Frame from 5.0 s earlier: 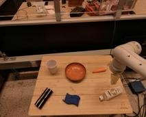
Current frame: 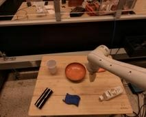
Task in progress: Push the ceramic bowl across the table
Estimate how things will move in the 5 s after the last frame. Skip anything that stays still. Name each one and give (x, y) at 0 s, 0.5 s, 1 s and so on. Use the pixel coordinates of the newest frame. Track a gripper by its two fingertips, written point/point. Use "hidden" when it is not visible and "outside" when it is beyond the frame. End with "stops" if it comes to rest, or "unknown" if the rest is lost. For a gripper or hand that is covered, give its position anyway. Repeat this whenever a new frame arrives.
robot's right gripper: (91, 82)/(85, 67) (90, 82)/(84, 67) (89, 81)/(84, 67) (89, 82)/(84, 67) (89, 81)/(84, 68) (89, 81)/(84, 68) (88, 79)/(85, 71) (85, 74)/(85, 73) (84, 74)/(84, 73) (83, 74)/(83, 73) (82, 74)/(82, 73)

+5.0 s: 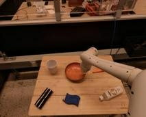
orange ceramic bowl: (76, 72) (76, 72) (76, 73) (76, 74) (77, 74) (77, 75) (77, 75) (78, 76) (78, 76) (78, 77) (79, 77)
robot's right gripper: (82, 74)/(82, 73) (81, 74)/(81, 73) (81, 74)/(81, 74) (81, 74)/(81, 74) (81, 75)/(81, 74) (81, 75)/(81, 75) (81, 77)/(81, 76) (81, 78)/(80, 78) (80, 80)/(80, 80) (80, 83)/(79, 82) (80, 86)/(79, 85)

